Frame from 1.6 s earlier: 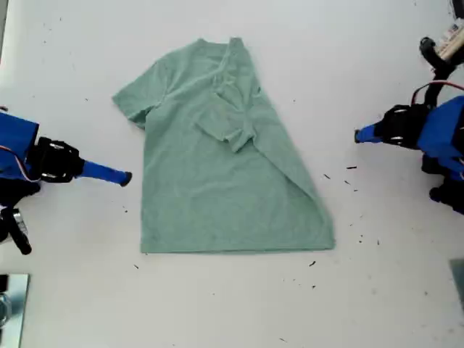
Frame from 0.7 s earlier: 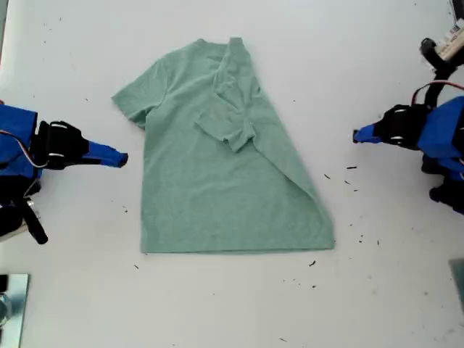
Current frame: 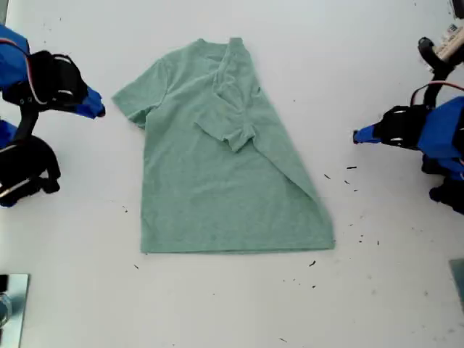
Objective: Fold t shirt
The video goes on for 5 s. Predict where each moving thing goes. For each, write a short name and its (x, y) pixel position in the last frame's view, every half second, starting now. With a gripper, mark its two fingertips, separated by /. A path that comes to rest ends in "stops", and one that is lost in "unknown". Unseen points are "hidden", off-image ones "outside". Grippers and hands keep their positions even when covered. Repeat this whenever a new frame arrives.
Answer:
green t-shirt: (220, 162) (220, 162) (220, 162) (213, 160) (210, 157) (221, 163) stops
robot's left gripper: (102, 116)/(102, 116) (107, 105)/(137, 100) (109, 100)/(137, 94) (124, 111)/(127, 111) (126, 77)/(127, 77) (195, 99)/(195, 99) (215, 82)/(240, 82) (127, 103)/(131, 102) (122, 149)/(122, 149) (124, 155)/(124, 155) (124, 156)/(124, 156)
robot's right gripper: (354, 139)/(356, 139) (353, 139)/(356, 139) (353, 139)/(356, 139) (353, 140)/(355, 140) (353, 140)/(355, 140) (353, 140)/(355, 141) (352, 141)/(356, 142) (353, 141)/(356, 141) (351, 139)/(353, 139) (316, 140)/(335, 129) (317, 181)/(341, 164)

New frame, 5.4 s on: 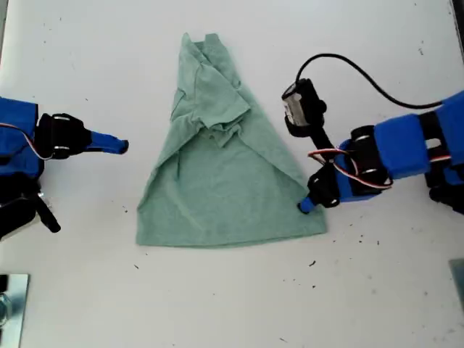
green t-shirt: (223, 164) (235, 162) (239, 161) (234, 160) (228, 158) (226, 157) (226, 157) (226, 157) (223, 157) (204, 152) (214, 143)
robot's left gripper: (124, 155)/(124, 155) (124, 155)/(124, 155) (124, 155)/(124, 155) (124, 155)/(124, 155) (124, 156)/(124, 156) (121, 158)/(121, 158) (111, 182)/(111, 182) (145, 204)/(175, 210) (158, 209)/(166, 211) (147, 185)/(147, 185) (191, 188)/(192, 188)
robot's right gripper: (318, 191)/(337, 179) (324, 187)/(325, 187) (296, 186)/(296, 186) (243, 206)/(246, 202) (273, 183)/(284, 171) (344, 153)/(346, 152) (349, 148)/(350, 148) stops

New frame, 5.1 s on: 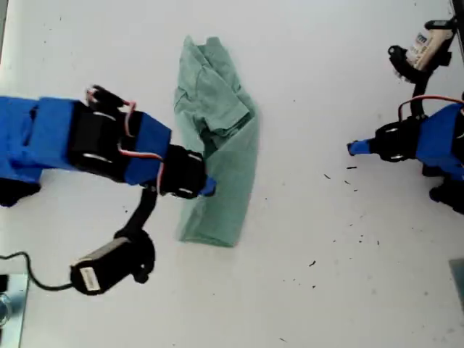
green t-shirt: (215, 142) (219, 146) (219, 146) (219, 146) (219, 146) (219, 146) (219, 151) (220, 157) (224, 157) (229, 153) (231, 143)
robot's left gripper: (207, 192)/(207, 192) (239, 196)/(262, 207) (135, 142)/(149, 140) (121, 159)/(121, 159) (172, 194)/(194, 202) (182, 204)/(210, 216) (197, 212)/(213, 219) (211, 219)/(212, 220) (215, 257)/(215, 257) (219, 209)/(220, 209) (196, 97)/(224, 93)
robot's right gripper: (349, 150)/(351, 149) (349, 150)/(351, 149) (349, 150)/(351, 149) (346, 154)/(348, 154) (265, 185)/(281, 175) (255, 201)/(276, 187) (251, 216)/(270, 205) (243, 223)/(246, 221) (241, 268)/(243, 266) (236, 213)/(239, 211) (280, 54)/(299, 54)

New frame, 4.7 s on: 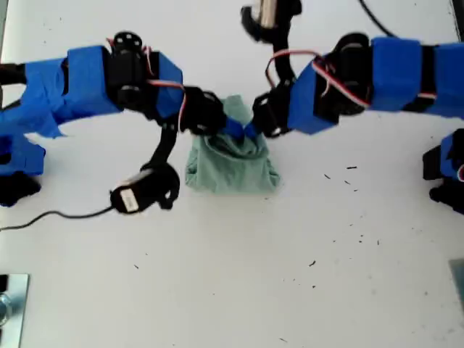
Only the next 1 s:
green t-shirt: (232, 151) (230, 136) (227, 121)
robot's left gripper: (218, 135)/(235, 137) (166, 77)/(191, 67) (122, 128)/(128, 124)
robot's right gripper: (245, 127)/(250, 126) (364, 13)/(378, 17) (348, 127)/(359, 127)

